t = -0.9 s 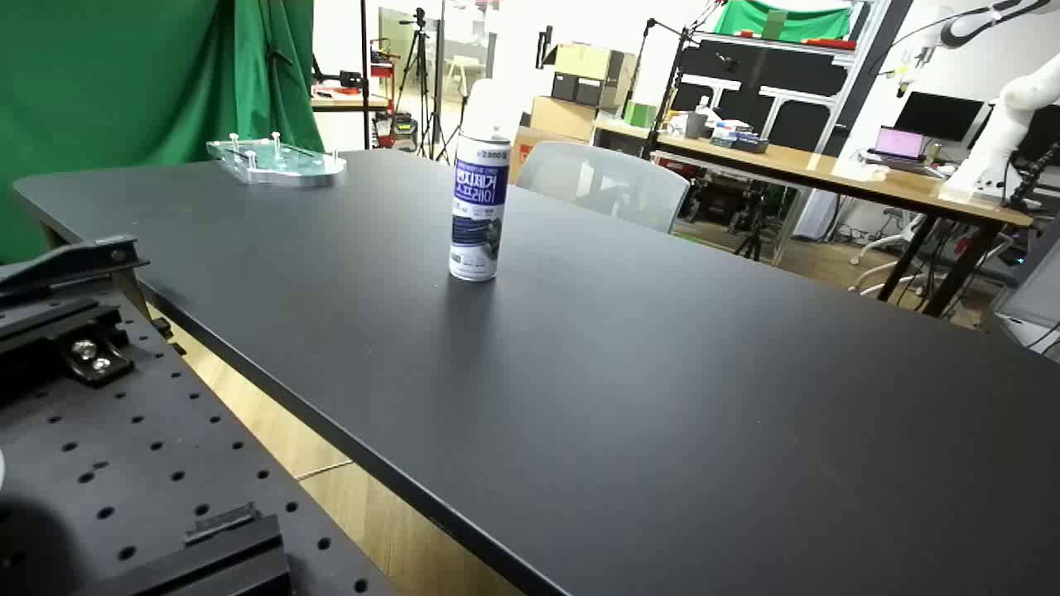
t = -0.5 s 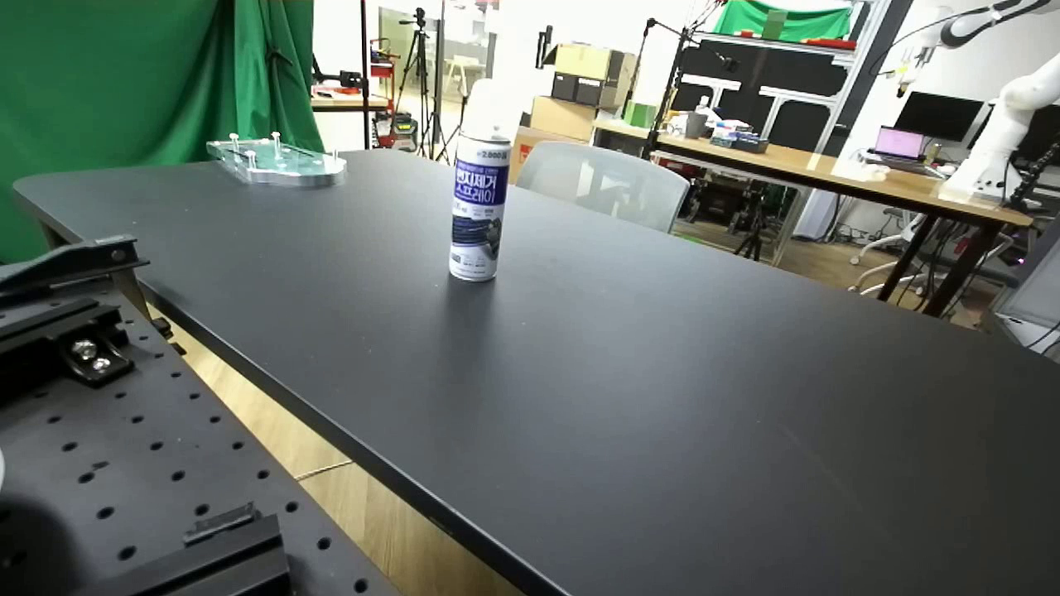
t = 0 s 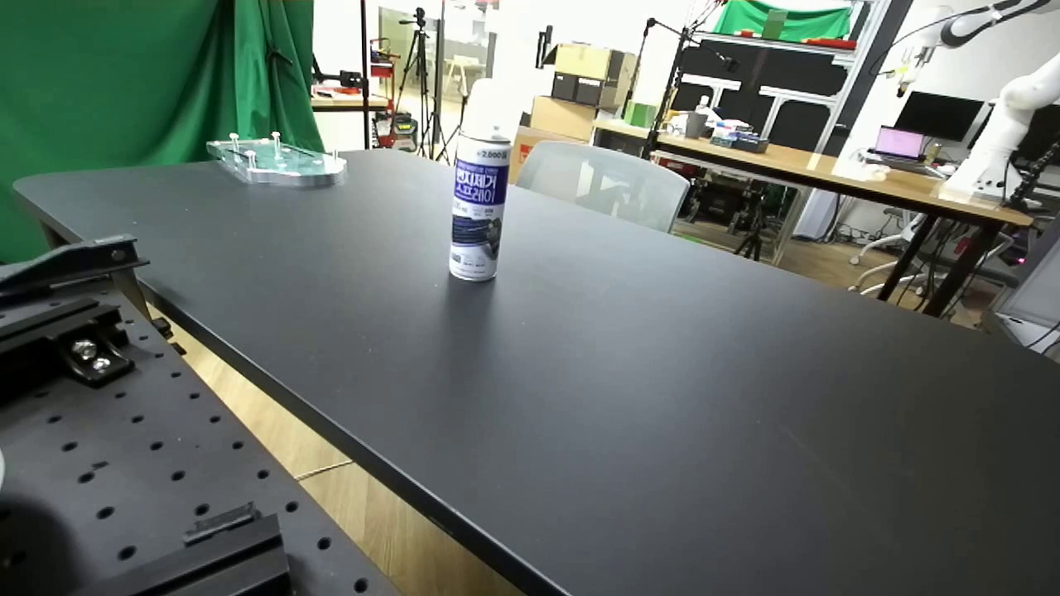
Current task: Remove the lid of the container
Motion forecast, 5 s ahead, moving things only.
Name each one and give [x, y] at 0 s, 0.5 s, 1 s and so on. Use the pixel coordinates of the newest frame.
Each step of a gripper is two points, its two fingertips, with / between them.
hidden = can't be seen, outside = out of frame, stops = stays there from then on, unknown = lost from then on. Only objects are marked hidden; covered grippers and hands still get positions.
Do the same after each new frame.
gripper: outside outside outside [518, 49]/[418, 16] [508, 120]/[418, 94] [503, 136]/[415, 110] [503, 136]/[415, 110] [520, 121]/[435, 101] [545, 105]/[464, 95] [537, 109]/[460, 96] [514, 108]/[452, 95]

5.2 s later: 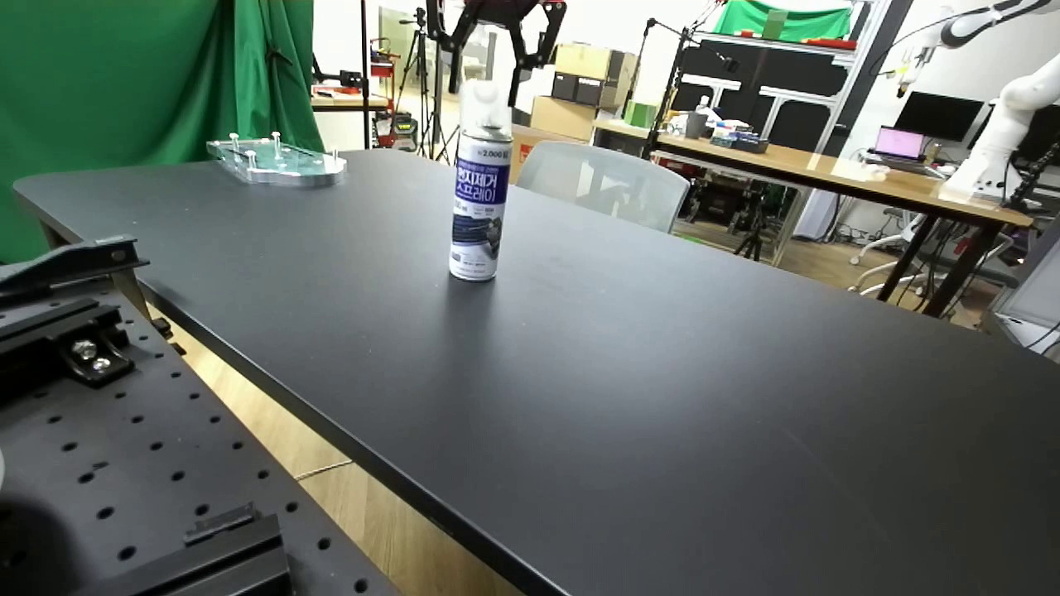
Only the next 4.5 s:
translucent plastic cap: [485, 106] [486, 104] [471, 94] [449, 82] [415, 91] [412, 143] [411, 184] [412, 198] [431, 216] [454, 238]
blue and white spray can: [479, 202] [480, 202] [479, 201] [478, 201] [477, 200] [477, 200] [483, 200] [485, 200] [495, 202] [508, 205]
gripper: [509, 106]/[457, 95] [510, 105]/[460, 93] [498, 96]/[447, 85] [479, 76]/[427, 70] [434, 84]/[381, 77] [433, 137]/[382, 132] [433, 185]/[384, 179] [427, 199]/[378, 192] [452, 206]/[405, 197] [469, 243]/[425, 231]

